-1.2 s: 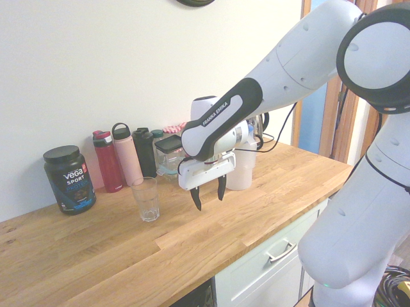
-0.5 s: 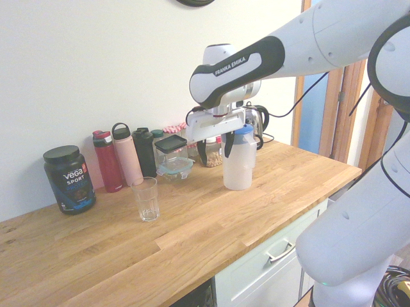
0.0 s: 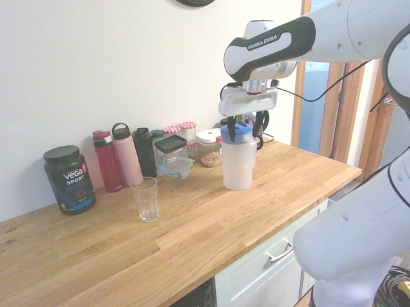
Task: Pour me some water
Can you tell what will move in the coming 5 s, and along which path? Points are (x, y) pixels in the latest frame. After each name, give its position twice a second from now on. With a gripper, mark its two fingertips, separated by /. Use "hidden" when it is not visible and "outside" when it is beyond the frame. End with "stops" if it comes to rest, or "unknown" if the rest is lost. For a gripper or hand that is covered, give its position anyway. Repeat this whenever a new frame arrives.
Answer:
translucent pitcher with blue lid: (238, 157) (238, 157) (238, 157) (238, 157) (237, 157) (230, 151) (210, 148) (187, 158) (182, 169) (186, 169) (188, 167)
robot gripper: (233, 142)/(254, 137) (237, 146)/(258, 141) (237, 151)/(256, 144) (240, 153)/(255, 144) (243, 153)/(253, 144) (239, 147)/(246, 139) (224, 143)/(230, 137) (202, 150)/(207, 145) (195, 155)/(198, 151) (194, 152)/(196, 149) (190, 150)/(192, 146)

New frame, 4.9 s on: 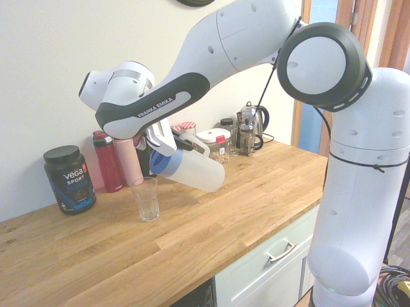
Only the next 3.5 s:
translucent pitcher with blue lid: (188, 167) (187, 167) (184, 162) (192, 144) (213, 152) (222, 153) (231, 154) (239, 155)
robot gripper: (191, 150)/(193, 146) (189, 150)/(191, 146) (188, 146)/(190, 143) (206, 129)/(208, 125) (226, 141)/(231, 136) (234, 145)/(241, 141) (242, 148)/(251, 145) (250, 152)/(260, 149)

